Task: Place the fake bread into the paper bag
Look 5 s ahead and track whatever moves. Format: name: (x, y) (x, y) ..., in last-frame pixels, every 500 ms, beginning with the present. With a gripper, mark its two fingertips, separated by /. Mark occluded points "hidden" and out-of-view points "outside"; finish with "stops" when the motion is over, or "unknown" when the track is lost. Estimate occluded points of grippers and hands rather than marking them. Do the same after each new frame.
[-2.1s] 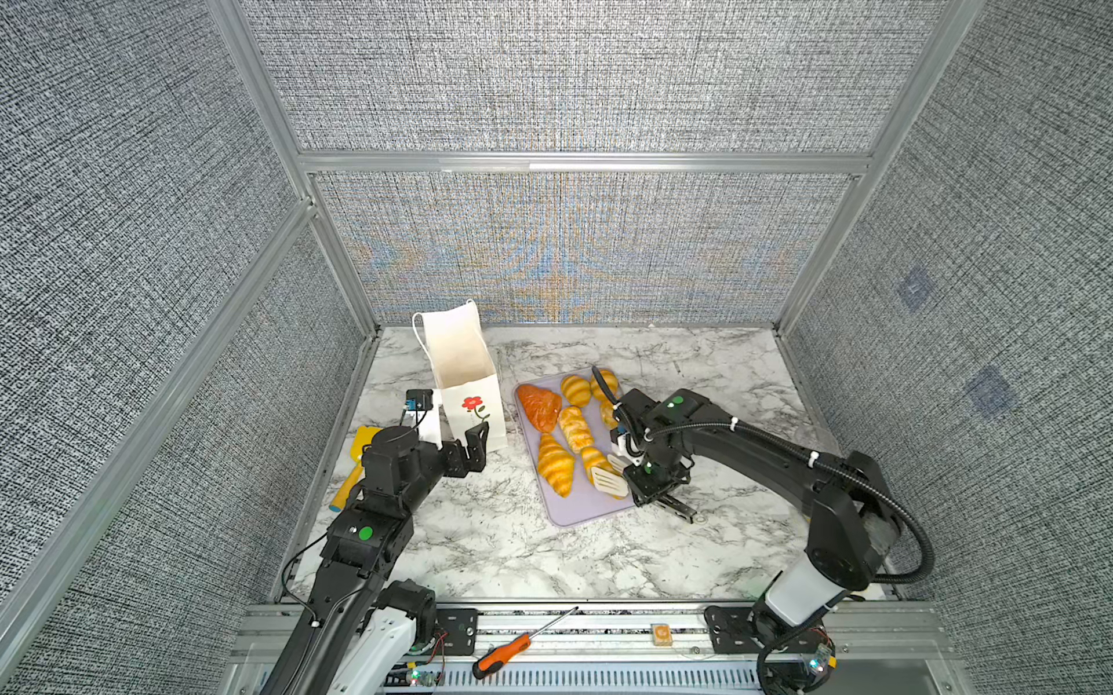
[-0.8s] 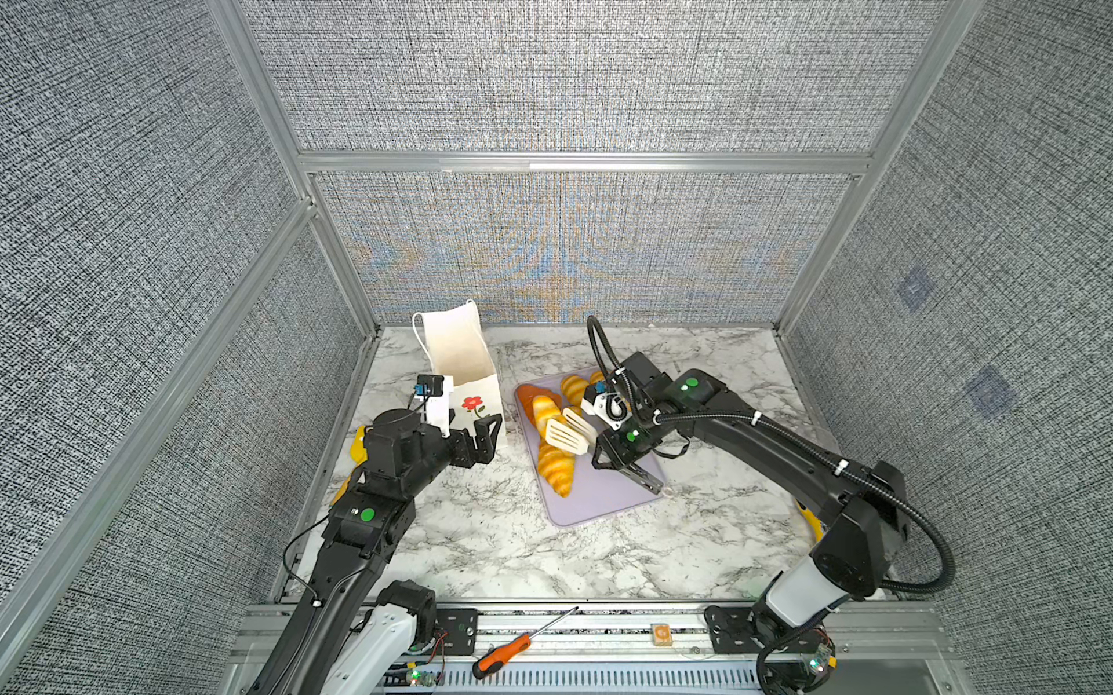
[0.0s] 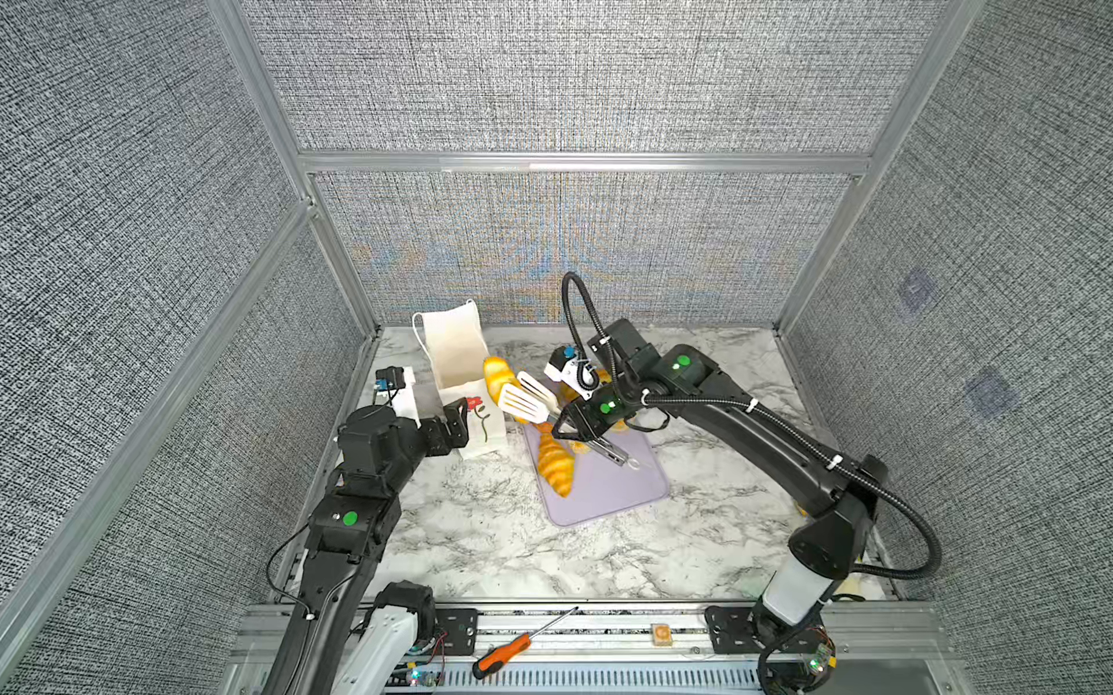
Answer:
small golden bread roll: (503, 381) (468, 349) (454, 328) (453, 329) (456, 344) (460, 373) (473, 372) stops
white-tipped metal tongs: (567, 424) (532, 394) (510, 377) (506, 375) (512, 373) (522, 371) (556, 377) (590, 388) (615, 406) (630, 430) (622, 445)
robot's left gripper: (416, 407)/(465, 401) (410, 417)/(459, 409) (409, 419)/(458, 412) (410, 422)/(459, 415) (411, 423)/(459, 416) (416, 416)/(464, 413) (430, 409)/(477, 413) (460, 415)/(505, 423) (475, 421)/(520, 430) (481, 428)/(526, 437) (482, 431)/(526, 440)
robot's right gripper: (555, 433)/(565, 426) (521, 406)/(531, 400) (501, 388)/(511, 382) (499, 384)/(510, 378) (499, 383)/(516, 374) (505, 379)/(523, 369) (546, 386)/(563, 374) (577, 399)/(596, 388) (606, 419)/(626, 410) (619, 444)/(639, 436) (611, 458)/(632, 451)

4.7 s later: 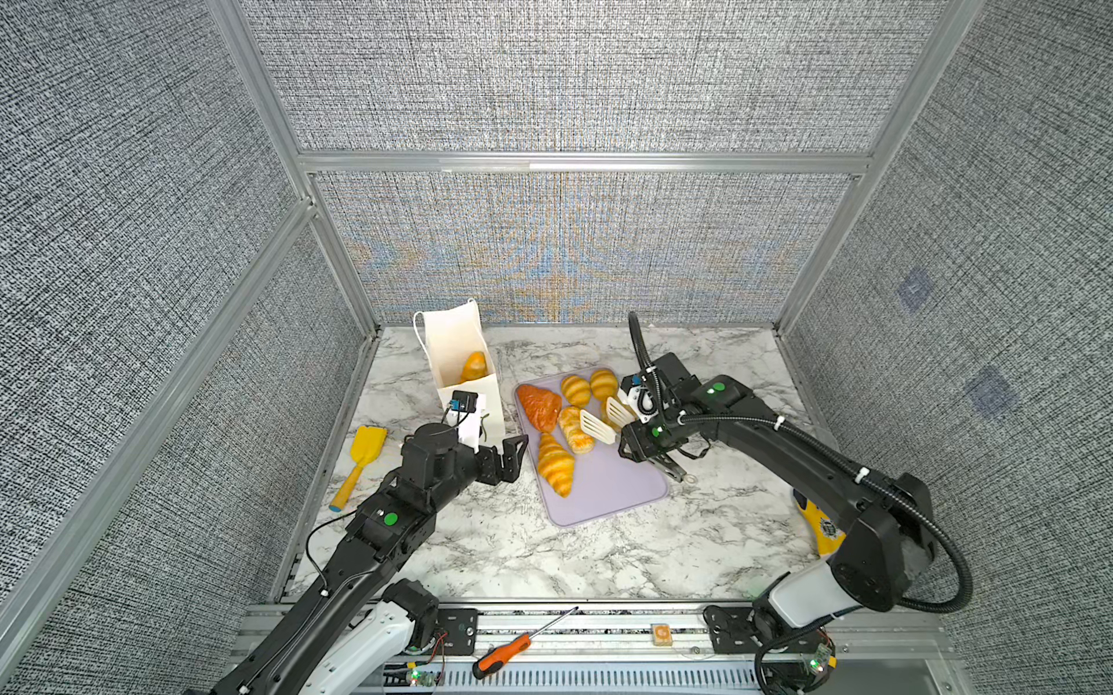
white-tipped metal tongs: (635, 440) (614, 448) (609, 443) (614, 450) (627, 454) (627, 455) (624, 455) (621, 453) (624, 453) (626, 450) (620, 444)
robot's right gripper: (621, 453)/(641, 445) (602, 460)/(623, 454) (597, 457)/(617, 451) (606, 463)/(623, 457) (620, 471)/(638, 464) (620, 470)/(641, 462) (617, 473)/(639, 465) (614, 472)/(635, 463) (617, 471)/(635, 463) (620, 467)/(634, 460) (616, 457)/(630, 451)

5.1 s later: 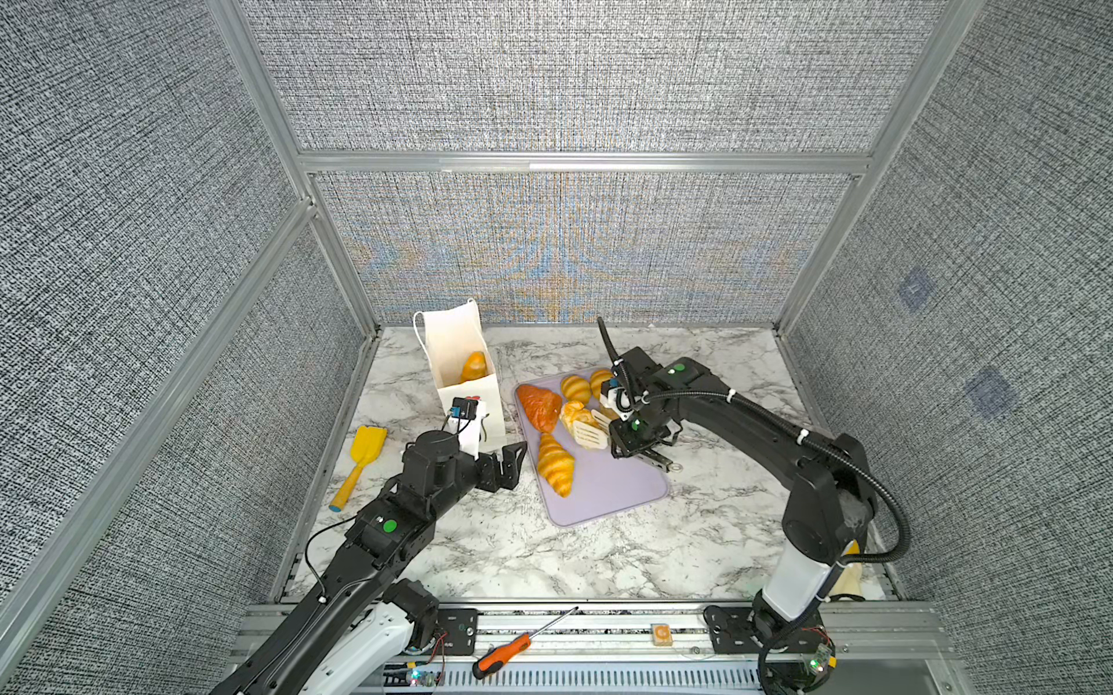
pale twisted bread: (579, 419) (567, 408) (550, 390) (525, 371) (493, 360) (471, 343) (459, 340) (460, 362) (464, 378) hidden hidden
white-tipped metal tongs: (619, 443) (611, 435) (598, 423) (580, 410) (555, 400) (532, 383) (520, 375) (518, 373) (517, 370) (534, 376) (561, 396)
robot's left gripper: (481, 436)/(525, 445) (471, 430)/(517, 435) (451, 420)/(499, 422) (442, 416)/(490, 418) (430, 416)/(479, 416) (433, 421)/(481, 423) (435, 421)/(483, 424) (435, 421)/(483, 424) (436, 418)/(483, 420) (445, 418)/(491, 423) (453, 424)/(497, 430)
robot's right gripper: (615, 455)/(628, 449) (603, 447)/(617, 442) (592, 433)/(605, 427) (570, 418)/(583, 412) (546, 411)/(558, 403) (522, 393)/(534, 386) (507, 384)/(519, 378) (503, 384)/(519, 376) (504, 381)/(522, 372) (514, 383)/(532, 372) (548, 407)/(567, 395)

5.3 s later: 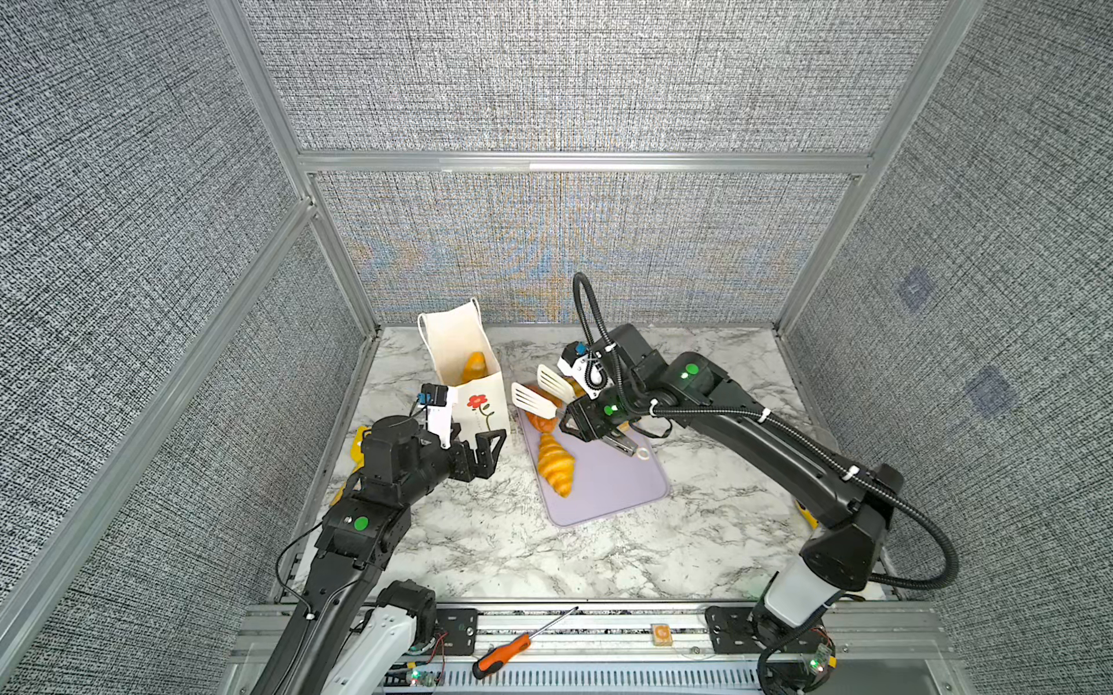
large striped croissant: (555, 466) (555, 466) (555, 466) (556, 460) (558, 457) (558, 454) (557, 452) (555, 451) (555, 451) (557, 450) (557, 442)
white-tipped metal tongs: (579, 415) (593, 448) (590, 480) (596, 481) (604, 480) (604, 477) (599, 476) (593, 475) (597, 475) (604, 475) (608, 471)
robot's right gripper: (562, 427)/(581, 415) (578, 461)/(598, 450) (582, 496)/(602, 484) (592, 492)/(612, 480) (602, 488)/(622, 476) (596, 494)/(617, 480) (592, 491)/(613, 477) (586, 488)/(607, 475) (589, 486)/(607, 473) (602, 483)/(611, 476) (607, 480)/(617, 474)

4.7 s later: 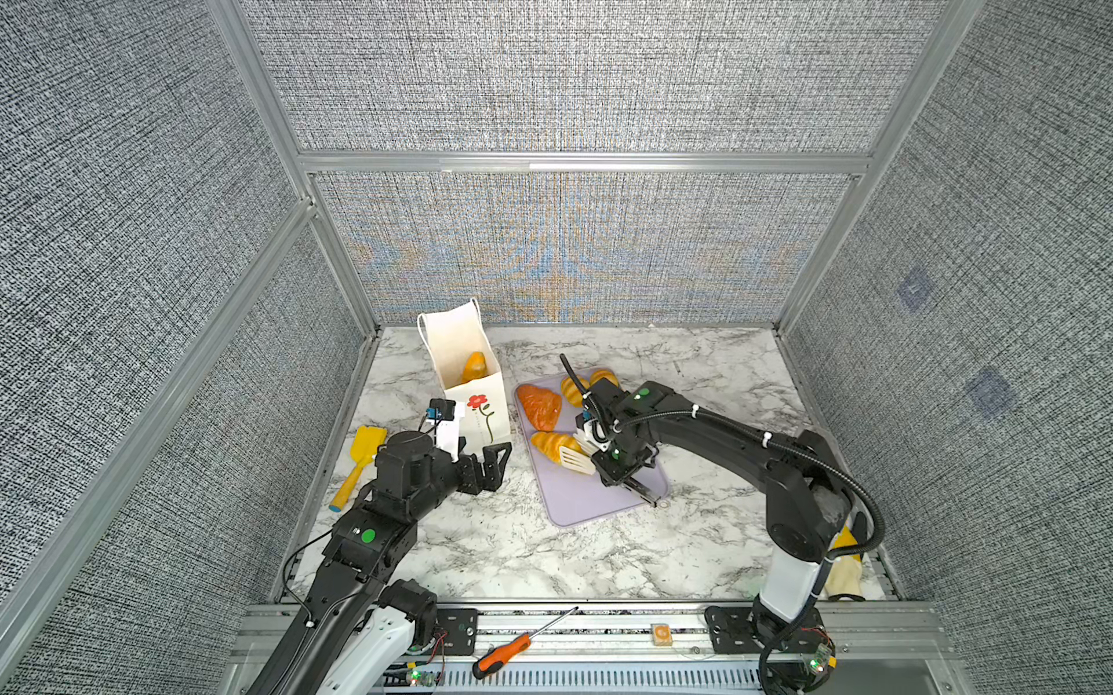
large striped croissant: (558, 448) (554, 435) (547, 418) (536, 399) (513, 382) (487, 358) (465, 336) (455, 327) (452, 329) (453, 337) (455, 342)
white-tipped metal tongs: (607, 474) (607, 467) (603, 457) (599, 445) (582, 432) (555, 411) (531, 391) (518, 383) (513, 380) stops
robot's left gripper: (466, 440)/(510, 447) (472, 436)/(514, 444) (465, 421)/(510, 431) (457, 416)/(504, 427) (444, 411)/(492, 421) (441, 410)/(488, 419) stops
robot's right gripper: (605, 483)/(615, 476) (606, 477)/(616, 471) (597, 465)/(606, 460) (590, 454)/(599, 448) (573, 439)/(581, 433) (544, 418)/(552, 412) (522, 400)/(530, 394) (505, 391)/(513, 386) (502, 388)/(512, 383) (500, 388)/(515, 380) (503, 388)/(521, 378)

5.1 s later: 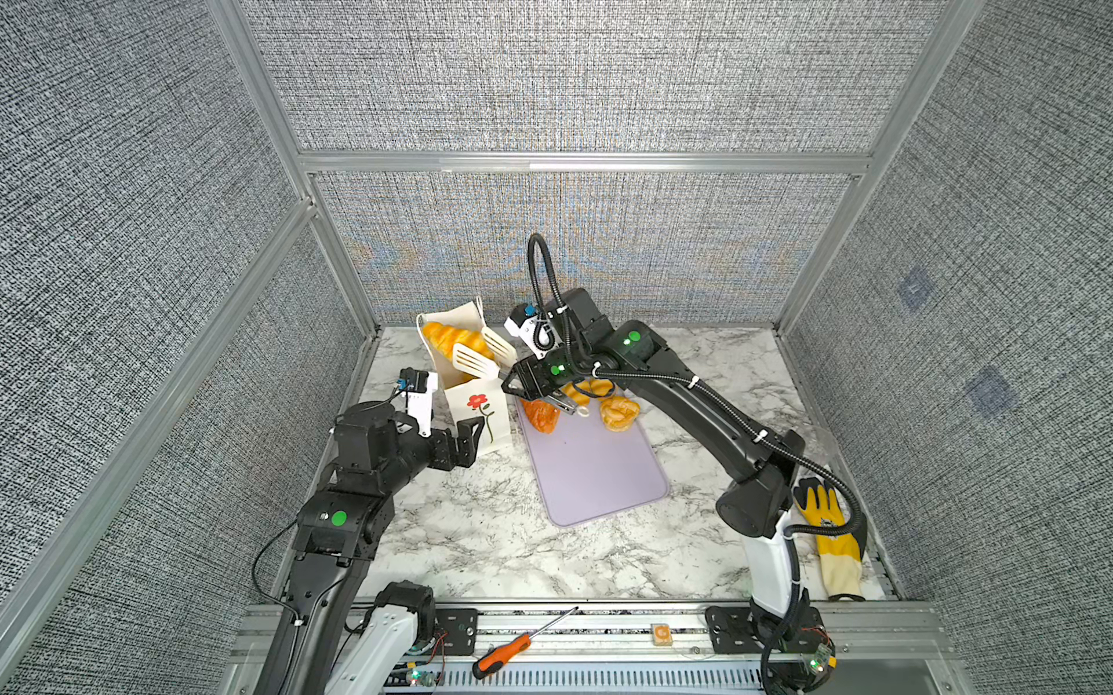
large striped croissant: (456, 342) (457, 356) (462, 371) (468, 381) stops
white-tipped metal tongs: (515, 374) (514, 371) (514, 369) (527, 372) (566, 384) (614, 409) (654, 431) (670, 438) (653, 442) (641, 443) (643, 438)
robot's left gripper: (434, 412)/(482, 420) (432, 412)/(481, 420) (431, 412)/(480, 420) (429, 413)/(479, 420) (449, 415)/(494, 424) (492, 425)/(533, 438) (525, 430)/(565, 445) (546, 433)/(586, 447) (526, 432)/(569, 444) (516, 435)/(560, 445) (515, 437)/(559, 447)
robot's right gripper: (504, 387)/(522, 377) (500, 387)/(518, 377) (502, 384)/(523, 372) (510, 384)/(532, 371) (550, 397)/(572, 384) (610, 424)/(633, 414) (643, 441)/(665, 434) (655, 447)/(677, 441) (641, 443)/(662, 438) (631, 457)/(652, 450) (631, 451)/(652, 444)

